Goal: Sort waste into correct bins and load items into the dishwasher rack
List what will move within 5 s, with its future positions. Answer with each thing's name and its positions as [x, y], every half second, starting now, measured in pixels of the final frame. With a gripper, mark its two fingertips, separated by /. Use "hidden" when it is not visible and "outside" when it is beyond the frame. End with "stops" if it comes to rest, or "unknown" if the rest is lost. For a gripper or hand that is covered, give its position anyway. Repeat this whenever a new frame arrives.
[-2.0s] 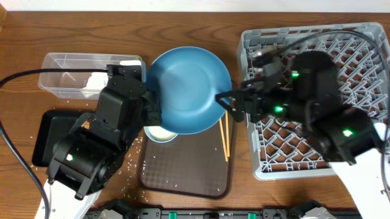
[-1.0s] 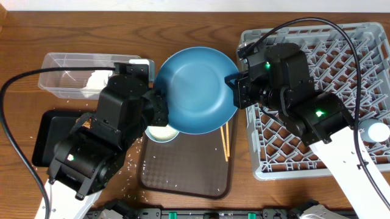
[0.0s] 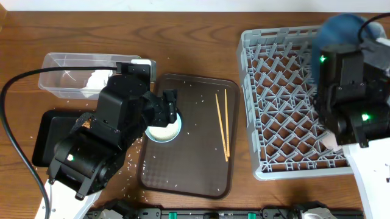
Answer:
large blue plate: [342, 49] [379, 37] [385, 50] [384, 60] [377, 62] [369, 63] [363, 63] stops
robot's left gripper: [149, 88]/[178, 91] [149, 88]/[178, 91] [149, 90]/[177, 93] [149, 90]/[177, 93] [148, 91]/[177, 95] [149, 91]/[178, 95] [148, 95]/[176, 99] [142, 94]/[172, 100] [108, 110]/[145, 114] [115, 118]/[153, 122] [139, 127]/[167, 131]
robot's right gripper: [385, 73]/[385, 73] [389, 53]/[389, 53] outside outside outside [383, 45]/outside [366, 45]/outside [320, 47]/[345, 30] [246, 76]/[276, 67] [234, 90]/[254, 88] [246, 86]/[270, 90]

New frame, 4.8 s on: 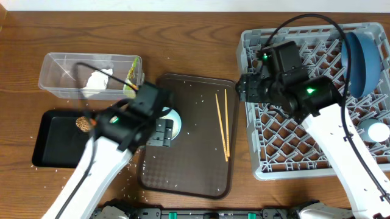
small light blue bowl: [163, 125] [163, 125] [163, 125] [167, 125] [173, 125] [176, 119] [175, 120] [169, 125] [96, 118] [46, 125] [46, 131]
white rice: [163, 128] [163, 128] [163, 128] [168, 128] [173, 128] [176, 122] [175, 123] [169, 128] [94, 121] hidden hidden
robot's left gripper: [135, 127]/[166, 133] [136, 120]/[154, 119] [146, 125]/[157, 125] [159, 126]/[168, 127] [158, 121]/[165, 122] [162, 119]/[163, 119] [163, 121]/[164, 121] [150, 124]/[151, 124] [73, 125]/[74, 125] [33, 134]/[34, 134] [33, 136]/[34, 136]
robot's right gripper: [240, 86]/[263, 88] [248, 89]/[273, 93] [248, 89]/[273, 94] [247, 87]/[273, 92] stops

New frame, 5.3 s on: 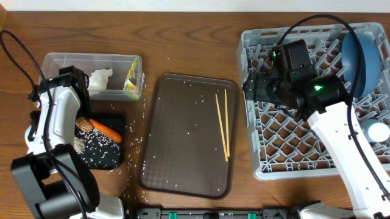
small light blue bowl: [46, 135] [50, 131] [52, 128] [55, 127] [58, 126] [62, 123] [58, 122] [58, 121] [60, 119] [64, 119] [105, 104]
white rice: [73, 144] [85, 143] [89, 142] stops
robot's left gripper: [33, 140]/[33, 140] [41, 134]/[42, 134] [43, 131]/[44, 131] [45, 130]/[46, 130] [47, 127]/[48, 127] [51, 121]/[52, 121] [46, 122]/[46, 122] [49, 118]/[49, 118] [50, 119]/[51, 119] [48, 119]/[48, 119] [88, 99]/[89, 99]
robot's right gripper: [246, 86]/[273, 91] [246, 86]/[273, 90] [246, 85]/[273, 89] [246, 85]/[273, 89] [246, 86]/[273, 90] [246, 85]/[273, 89] [246, 84]/[273, 88] [246, 83]/[272, 87] [245, 84]/[271, 87] [245, 85]/[271, 88] [232, 75]/[256, 77]

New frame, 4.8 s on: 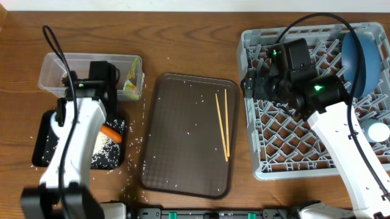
small light blue bowl: [69, 120] [141, 98] [173, 100] [187, 99] [200, 98] [237, 94] [280, 86] [290, 79] [286, 78] [286, 79] [273, 89]
robot's left gripper: [62, 118]/[63, 118] [130, 90]/[131, 90] [156, 92]/[157, 92] [173, 89]/[174, 90] [176, 90]/[177, 90] [166, 87]/[189, 97] [130, 86]/[171, 101] [133, 93]/[171, 109] [136, 92]/[173, 108] stops
robot's right gripper: [243, 83]/[269, 86] [212, 75]/[230, 73] [192, 94]/[208, 88] [206, 93]/[210, 91] [208, 91]/[208, 91] [265, 90]/[265, 90] [312, 78]/[312, 78] [304, 76]/[304, 76] [300, 74]/[300, 74] [297, 76]/[299, 75] [275, 87]/[281, 81]

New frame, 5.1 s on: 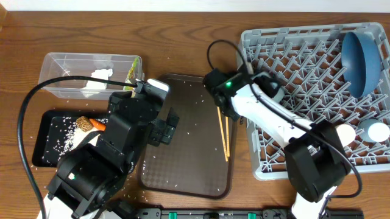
robot's left gripper: [136, 93]/[173, 109] [136, 93]/[173, 109] [131, 93]/[169, 107] [61, 120]/[105, 108] [59, 132]/[103, 120] stops
robot's right gripper: [269, 94]/[279, 85] [257, 103]/[271, 92] [222, 91]/[236, 85] [209, 120]/[219, 118] [210, 127]/[220, 126] [217, 120]/[229, 120] [222, 126]/[229, 126] [216, 127]/[224, 126] [210, 126]/[219, 125] [212, 129]/[214, 129] [211, 114]/[211, 114]

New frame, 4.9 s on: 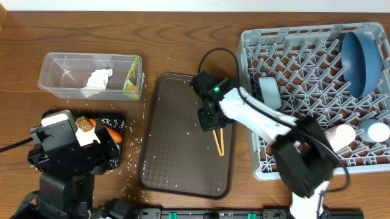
wooden chopstick: [212, 123] [255, 112] [298, 100] [320, 96] [309, 103] stops
wooden chopstick: [221, 122] [221, 122] [221, 122] [221, 122] [221, 122] [221, 122] [221, 122] [221, 116] [282, 91] [321, 91] [317, 88]
robot's right gripper: [213, 124]/[213, 124] [274, 85]/[274, 85] [323, 89]/[323, 89] [315, 93]/[325, 93] [251, 94]/[262, 90] [218, 115]/[228, 113] [219, 121]/[226, 120] [221, 116]/[221, 116] [286, 79]/[286, 79] [322, 85]/[322, 85] [318, 82]/[326, 82]

